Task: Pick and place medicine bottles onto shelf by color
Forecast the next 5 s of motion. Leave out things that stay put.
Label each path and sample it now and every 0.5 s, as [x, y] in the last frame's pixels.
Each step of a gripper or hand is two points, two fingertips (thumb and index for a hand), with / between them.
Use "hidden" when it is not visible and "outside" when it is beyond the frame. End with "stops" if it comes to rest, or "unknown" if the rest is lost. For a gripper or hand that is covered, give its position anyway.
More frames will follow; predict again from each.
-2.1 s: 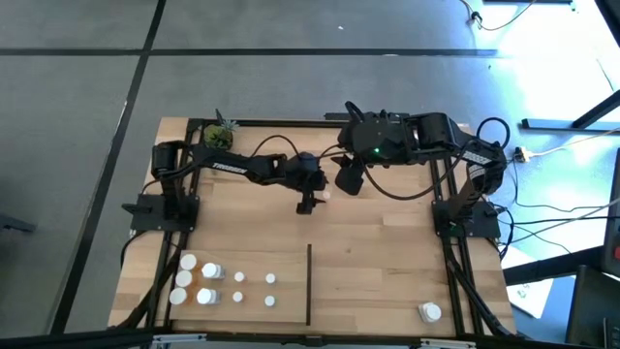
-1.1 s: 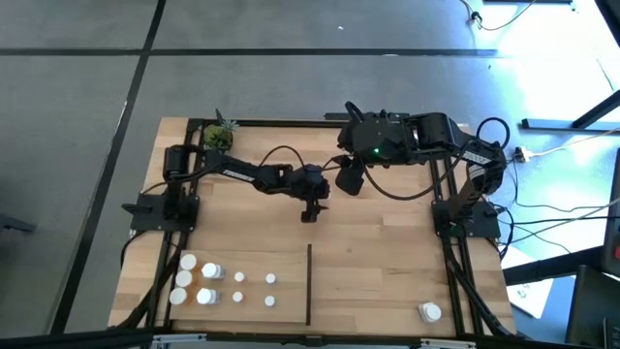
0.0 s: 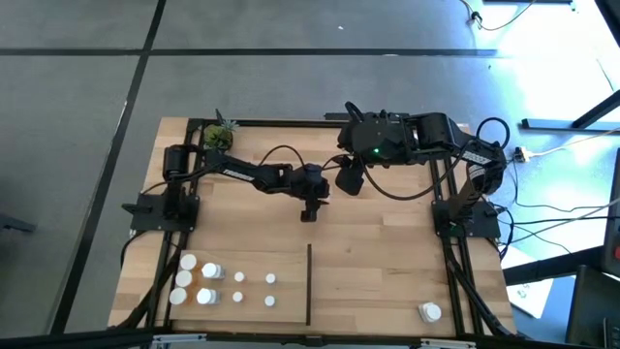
small white-capped bottle with red label: [325, 198] [311, 195] [275, 192] [247, 220] [240, 245] [242, 252] [243, 256] [242, 257] [241, 258] stops
robot's left gripper: [329, 196]/[328, 203] [314, 193]/[313, 200] [280, 190]/[281, 197] [253, 222]/[252, 229] [244, 244]/[243, 251] [246, 249]/[245, 257] [248, 254]/[248, 261] [247, 254]/[246, 262] [246, 256]/[244, 265] [246, 256]/[244, 266] [246, 262]/[243, 271]

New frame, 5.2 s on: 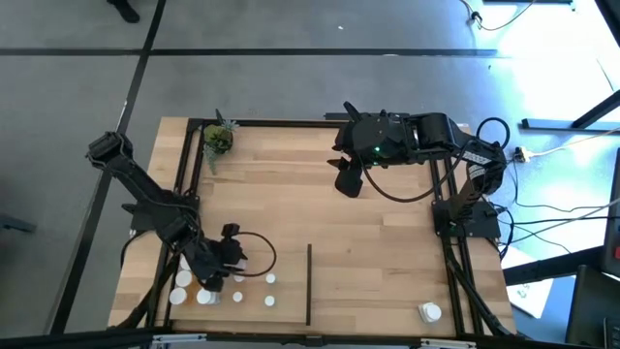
large white medicine bottle: hidden [213, 271] [213, 271] [213, 271] [213, 276] [212, 283] stops
robot's left gripper: [247, 261]/[244, 270] [249, 248]/[247, 257] [229, 232]/[229, 241] [212, 244]/[213, 253] [213, 255]/[213, 264] [214, 263]/[213, 273] [212, 262]/[212, 272] [225, 239]/[225, 249] [263, 232]/[262, 242] [272, 247]/[271, 257] [274, 257]/[272, 266]
robot's right gripper: [328, 162]/[333, 151] [329, 166]/[332, 155] [335, 176]/[337, 164] [335, 176]/[337, 164] [335, 197]/[334, 184] [335, 198]/[334, 186] [335, 194]/[334, 181] [349, 175]/[351, 163] stops

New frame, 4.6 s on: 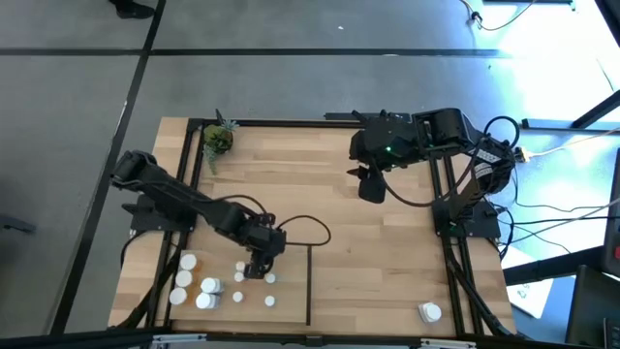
robot's left gripper: [273, 250]/[271, 259] [275, 257]/[272, 266] [275, 261]/[272, 271] [274, 264]/[271, 273] [273, 267]/[271, 276] [275, 266]/[272, 275] [275, 250]/[274, 260] [272, 205]/[274, 215] [262, 165]/[266, 173] [258, 139]/[263, 147] [254, 127]/[259, 134]
robot's right gripper: [348, 172]/[350, 161] [348, 173]/[350, 161] [348, 173]/[350, 161] [348, 173]/[350, 161] [348, 173]/[350, 161] [348, 173]/[350, 161] [348, 172]/[349, 160] [363, 153]/[366, 142] [375, 121]/[383, 116] [403, 122]/[413, 120] [405, 127]/[414, 125]

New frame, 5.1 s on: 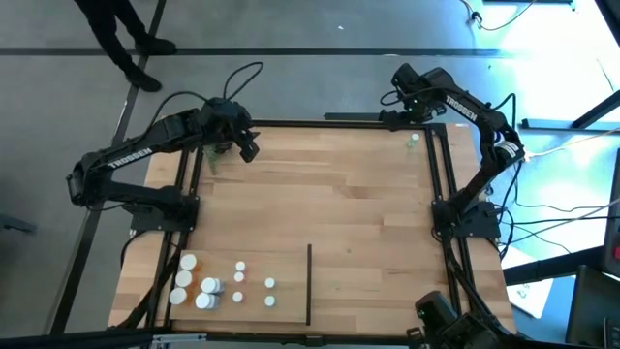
hand on the left: outside outside [82, 6]/[76, 11] [36, 45]/[33, 51] [31, 78]/[28, 87] [20, 108]/[17, 117] outside outside outside outside outside
hand on the right: outside outside outside outside [68, 46]/[78, 57] [56, 86]/[66, 98] outside outside outside outside outside
robot's right gripper: [406, 128]/[414, 125] [407, 127]/[415, 125] [408, 133]/[420, 132] [407, 134]/[419, 133] [409, 138]/[421, 137] [410, 139]/[418, 138] [410, 139]/[416, 138] [405, 139]/[411, 137] [366, 139]/[369, 135] [331, 150]/[333, 144] [317, 167]/[318, 162]

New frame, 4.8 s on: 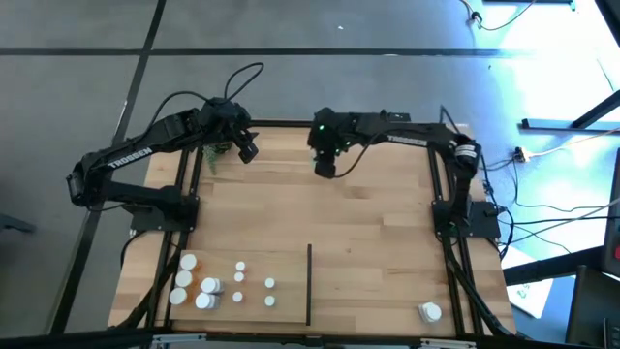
robot's left gripper: [252, 126]/[257, 133] [251, 127]/[256, 135] [251, 127]/[256, 135] [251, 127]/[256, 135] [253, 130]/[258, 137] [282, 146]/[284, 154] [306, 156]/[307, 164] [325, 166]/[325, 174] stops
robot's right gripper: [315, 157]/[317, 151] [324, 175]/[324, 169] [330, 178]/[330, 172] [331, 181]/[331, 171] [325, 169]/[326, 159] [325, 142]/[327, 131] [347, 118]/[351, 106] [362, 103]/[367, 91] [359, 125]/[359, 114] stops

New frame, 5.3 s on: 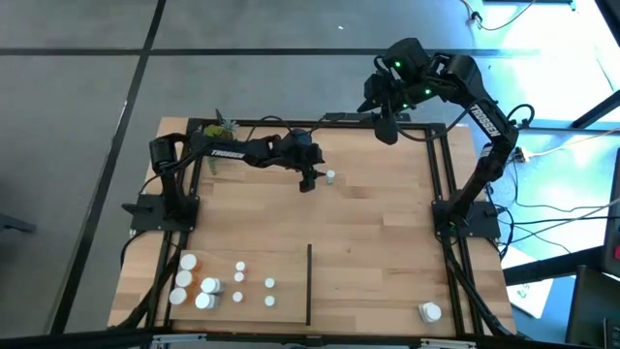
small white-capped bottle with green label: [330, 177] [330, 177] [330, 177] [330, 177] [330, 177] [330, 177] [330, 176] [323, 169] [310, 161] [290, 165] [267, 175]
hand on the left: outside outside outside [79, 228]/[74, 244] [92, 82]/[88, 92] [103, 22]/[98, 32] outside outside outside outside outside
robot's left gripper: [325, 163]/[325, 174] [325, 163]/[326, 177] [331, 167]/[332, 181] [330, 170]/[331, 183] [332, 170]/[333, 184] [332, 172]/[333, 182] [332, 174]/[333, 179] [329, 163]/[329, 168] [310, 161]/[311, 166] [292, 154]/[294, 159] [269, 174]/[271, 179]

